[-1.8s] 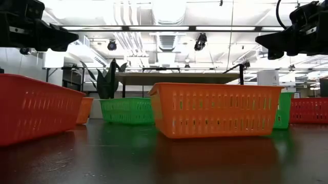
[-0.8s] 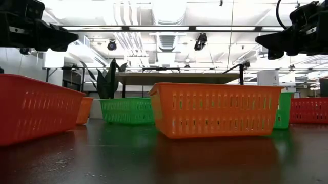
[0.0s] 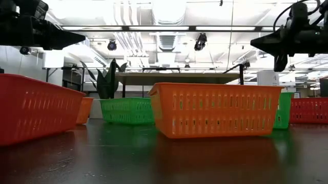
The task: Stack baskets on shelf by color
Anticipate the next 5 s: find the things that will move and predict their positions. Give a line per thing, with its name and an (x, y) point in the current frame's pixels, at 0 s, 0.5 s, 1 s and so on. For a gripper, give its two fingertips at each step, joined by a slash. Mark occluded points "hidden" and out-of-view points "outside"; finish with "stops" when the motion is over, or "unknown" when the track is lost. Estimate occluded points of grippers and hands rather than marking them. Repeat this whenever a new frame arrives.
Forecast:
orange plastic basket: (215, 110) (215, 110) (215, 110) (215, 110) (215, 110) (215, 110) (215, 110) (214, 110) (201, 98) (156, 30) (167, 24)
left gripper: (85, 38)/(84, 36) (83, 26)/(81, 23) (80, 13)/(78, 10) (79, 7)/(77, 3) (78, 4)/(76, 1) (78, 4)/(76, 1) (78, 4)/(76, 1) (78, 4)/(76, 1) (77, 4)/(75, 1) outside outside
right gripper: (250, 43)/(252, 41) (243, 24)/(245, 22) (237, 4)/(238, 4) (234, 22)/(229, 9) (253, 31)/(251, 24) (266, 60)/(251, 57) (269, 87)/(245, 84) (262, 95)/(245, 93) (249, 91)/(239, 89) (182, 30)/(180, 27) (164, 15)/(163, 13)

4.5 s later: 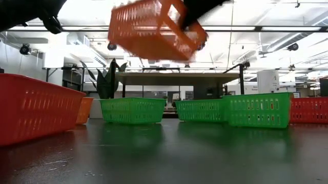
orange plastic basket: (156, 30) (167, 24) (160, 52) (161, 57) (161, 63) (161, 64) (160, 64) (154, 64) (147, 64) (144, 64) (143, 64)
right gripper: (182, 30)/(180, 27) (164, 15)/(163, 13) (157, 47)/(157, 45) (156, 51)/(155, 48) (155, 54)/(153, 52) (164, 59)/(162, 57) (176, 65)/(175, 63) (175, 59)/(173, 58) (170, 51)/(168, 50) (164, 61)/(162, 60) (166, 67)/(164, 65)

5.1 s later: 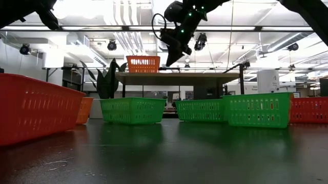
green plastic basket: (133, 111) (133, 111) (133, 111) (133, 111) (133, 111) (133, 111) (133, 111) (133, 111) (143, 109) (157, 88) (178, 35)
right gripper: (168, 67)/(166, 65) (163, 66)/(162, 65) (165, 44)/(163, 42) (157, 44)/(155, 42) (153, 54)/(150, 51) (149, 65)/(145, 62) (146, 77)/(141, 72) (148, 103)/(144, 94) (149, 111)/(147, 106) (166, 89)/(164, 85) outside

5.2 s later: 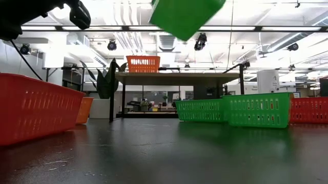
green plastic basket: (188, 10) (199, 17) (190, 49) (182, 56) (180, 59) (180, 62) (180, 64) stops
right gripper: outside (196, 11)/(196, 9) (187, 45)/(186, 43) (181, 54)/(180, 52) (179, 59)/(178, 57) (179, 62)/(178, 60) (178, 64)/(178, 62) (180, 61)/(180, 58) (191, 52)/(190, 50) (198, 63)/(196, 61) (197, 70)/(195, 68)

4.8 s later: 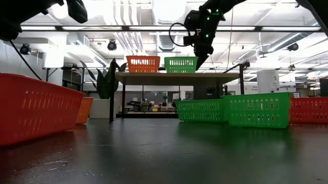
red plastic basket: (32, 109) (32, 109) (32, 109) (32, 109) (32, 109) (32, 109) (32, 109) (41, 90) (53, 66) (88, 37) (167, 10)
right gripper: (197, 71)/(195, 69) (196, 68)/(195, 67) (192, 46)/(191, 45) (199, 15)/(197, 13) (215, 4)/(213, 2) (231, 6)/(230, 4) (247, 8)/(246, 5) (252, 8)/(251, 5) (254, 9)/(253, 5) (257, 10)/(257, 6) (264, 17)/(265, 12)

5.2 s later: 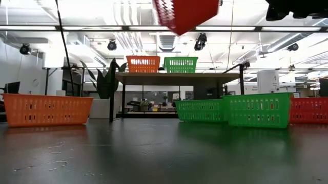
red plastic basket: (186, 5) (206, 3) (213, 25) (214, 46) (216, 52) (215, 54) (215, 60) (214, 64) stops
left gripper: outside outside (220, 19)/(219, 18) (222, 45)/(221, 44) (223, 52)/(222, 51) (224, 54)/(222, 52) (225, 53)/(219, 52) (226, 45)/(220, 44) outside outside outside
right gripper: (266, 20)/(268, 15) (270, 16)/(271, 12) (276, 11)/(277, 7) (279, 8)/(280, 4) (279, 8)/(280, 4) (279, 8)/(280, 4) (279, 8)/(280, 4) (278, 8)/(280, 5) (258, 8)/(259, 4) (242, 20)/(242, 17) (226, 32)/(224, 30)

